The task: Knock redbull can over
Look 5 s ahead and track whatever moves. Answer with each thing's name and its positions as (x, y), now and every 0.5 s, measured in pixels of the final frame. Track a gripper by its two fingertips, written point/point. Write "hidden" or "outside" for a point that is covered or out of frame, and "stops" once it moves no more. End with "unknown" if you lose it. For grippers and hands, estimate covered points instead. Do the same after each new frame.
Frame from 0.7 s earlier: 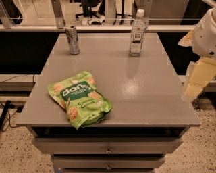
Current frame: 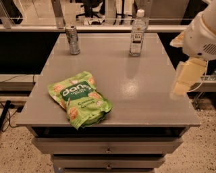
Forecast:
silver Red Bull can: (73, 40) (73, 40) (73, 40) (73, 40) (73, 40) (73, 40) (73, 40) (73, 40) (74, 40) (78, 38) (91, 40)
robot gripper: (174, 97)/(171, 44) (134, 87)/(139, 42) (117, 82)/(126, 42) (110, 79)/(123, 43) (95, 70)/(109, 41) (76, 58)/(90, 35) (65, 49)/(77, 32) (59, 42)/(69, 29) (60, 38)/(67, 30) (65, 34)/(70, 31) (78, 37)/(82, 33)

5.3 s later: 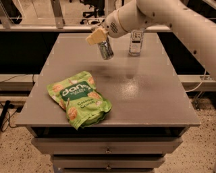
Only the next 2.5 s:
silver Red Bull can: (102, 42) (107, 49) (109, 56) (107, 61) (102, 61) (99, 60)
robot gripper: (88, 41)/(92, 37) (93, 51)/(96, 45) (95, 60)/(97, 54) (95, 67)/(98, 58) (94, 70)/(101, 54) (93, 72)/(102, 51)

